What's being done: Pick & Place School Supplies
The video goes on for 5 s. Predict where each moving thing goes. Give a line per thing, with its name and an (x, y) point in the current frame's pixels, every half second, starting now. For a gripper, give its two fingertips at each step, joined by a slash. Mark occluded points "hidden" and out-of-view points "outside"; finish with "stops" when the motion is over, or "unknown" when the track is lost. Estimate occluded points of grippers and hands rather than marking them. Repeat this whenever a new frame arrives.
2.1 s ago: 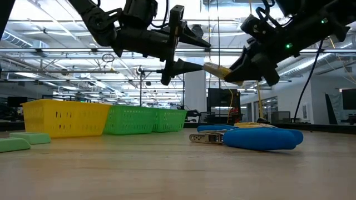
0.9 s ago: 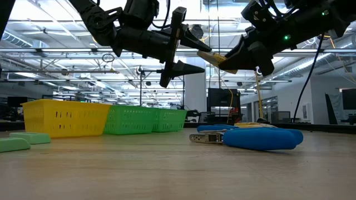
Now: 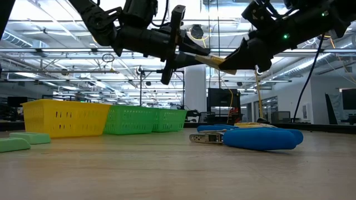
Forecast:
yellow and white supply packet: (216, 63) (194, 56) (165, 73) (158, 93) (158, 98) (159, 105) (160, 111) stops
robot's left gripper: (206, 59)/(208, 53) (184, 54)/(185, 50) (156, 71)/(157, 68) (154, 89)/(155, 87) (154, 93)/(155, 91) (155, 105)/(157, 103) (154, 109)/(157, 107) stops
robot's right gripper: (218, 71)/(220, 68) (236, 59)/(239, 57) (245, 59)/(247, 56) stops

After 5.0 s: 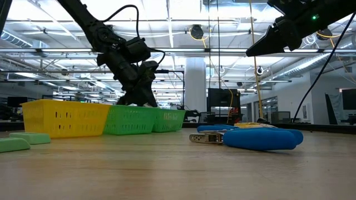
yellow and white supply packet: (256, 126) (256, 126) (256, 126) (256, 126) (256, 126) (256, 126) (257, 125) (256, 123) (253, 120) (250, 116) (239, 93)
yellow and white supply packet: (249, 128) (249, 128) (249, 128) (249, 128) (249, 128) (249, 128) (248, 128) (247, 128) (244, 128) (242, 128) (241, 128)
blue stapler: (221, 130) (221, 130) (221, 130) (221, 130) (221, 130) (221, 130) (220, 130) (218, 130) (216, 130) (214, 130) (213, 131)
robot's left gripper: (153, 111)/(156, 107) (153, 111)/(156, 107) (150, 111)/(159, 99) (153, 67)/(159, 52) (158, 40)/(161, 29) (157, 42)/(159, 28) (157, 44)/(159, 29) stops
robot's right gripper: (244, 57)/(246, 56) (244, 57)/(246, 56) (244, 57)/(246, 56) (244, 57)/(246, 56) (248, 75)/(250, 79) (257, 123)/(260, 124) (259, 137)/(262, 138) (261, 139)/(263, 141) (256, 134)/(257, 135) (252, 127)/(253, 127) (238, 101)/(239, 101)

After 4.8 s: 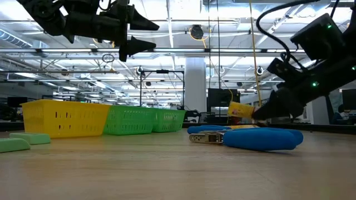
yellow and white supply packet: (248, 113) (231, 72) (234, 69) (234, 66) (231, 59) (229, 54) (229, 55) (227, 53) (225, 54) (225, 55) (224, 58)
robot's left gripper: (157, 45)/(160, 28) (161, 50)/(164, 32) (181, 61)/(184, 41) (207, 51)/(210, 34) (209, 54)/(213, 36) (208, 56)/(213, 39) (213, 54)/(220, 33) (218, 58)/(225, 39) (221, 61)/(228, 45) (223, 57)/(227, 48) (224, 55)/(226, 50)
robot's right gripper: (248, 119)/(249, 118) (233, 79)/(233, 79) (237, 80)/(236, 80) (238, 75)/(237, 75) (234, 65)/(232, 66) (233, 65)/(232, 65) (233, 65)/(232, 66) (228, 61)/(227, 62) (229, 62)/(227, 63) (229, 63)/(227, 64) (229, 65)/(228, 67)

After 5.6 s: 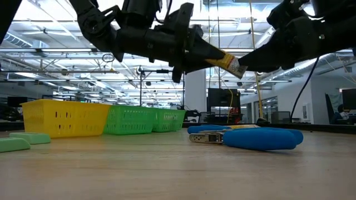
yellow and white supply packet: (224, 61) (207, 80) (170, 86) (159, 93) (159, 98) (160, 98) (158, 99) (156, 100) (156, 102) hidden hidden
robot's left gripper: (221, 61)/(223, 56) (209, 80)/(212, 75) (169, 84)/(171, 81) (161, 90)/(164, 88) (158, 98)/(161, 95) (159, 97)/(162, 94) (158, 99)/(160, 97) (156, 101)/(160, 97) (155, 102)/(161, 96) (155, 101)/(166, 87) (155, 79)/(163, 66)
robot's right gripper: (235, 66)/(233, 71) (250, 68)/(247, 74) (252, 72)/(251, 76) (253, 73)/(251, 77) (252, 70)/(250, 75) stops

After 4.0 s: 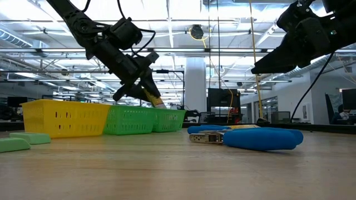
robot's left gripper: (155, 102)/(161, 96) (155, 101)/(166, 87) (155, 79)/(163, 66) (155, 54)/(161, 40) (140, 23)/(140, 8) (133, 28)/(133, 12) (133, 28)/(133, 12) (133, 29)/(133, 12) (133, 29)/(133, 11) (133, 32)/(132, 15) (133, 33)/(132, 16)
robot's right gripper: (252, 70)/(250, 75) (251, 69)/(250, 75) (251, 69)/(250, 75) (251, 69)/(250, 75) (260, 56)/(250, 67) (247, 115)/(248, 115) (237, 141)/(241, 138) stops

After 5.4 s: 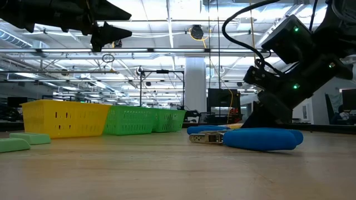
yellow and white supply packet: (238, 127) (225, 96) (225, 60) (226, 58) (226, 56) (227, 54) (213, 58) (193, 72) (173, 85) (162, 93) (159, 100)
robot's left gripper: (133, 32)/(132, 16) (139, 38)/(140, 22) (167, 58)/(172, 41) (216, 55)/(222, 35) (224, 57)/(230, 41) (225, 53)/(227, 47) (211, 62)/(213, 57) (191, 62)/(193, 58) (170, 84)/(172, 81) (157, 91)/(159, 87) (157, 101)/(159, 98)
robot's right gripper: (236, 139)/(238, 136) (228, 103)/(228, 99) (229, 71)/(228, 66) (232, 63)/(232, 58) (233, 65)/(233, 59) (233, 64)/(234, 61) (235, 71)/(238, 67) (255, 77)/(257, 78) (264, 89)/(265, 91) stops

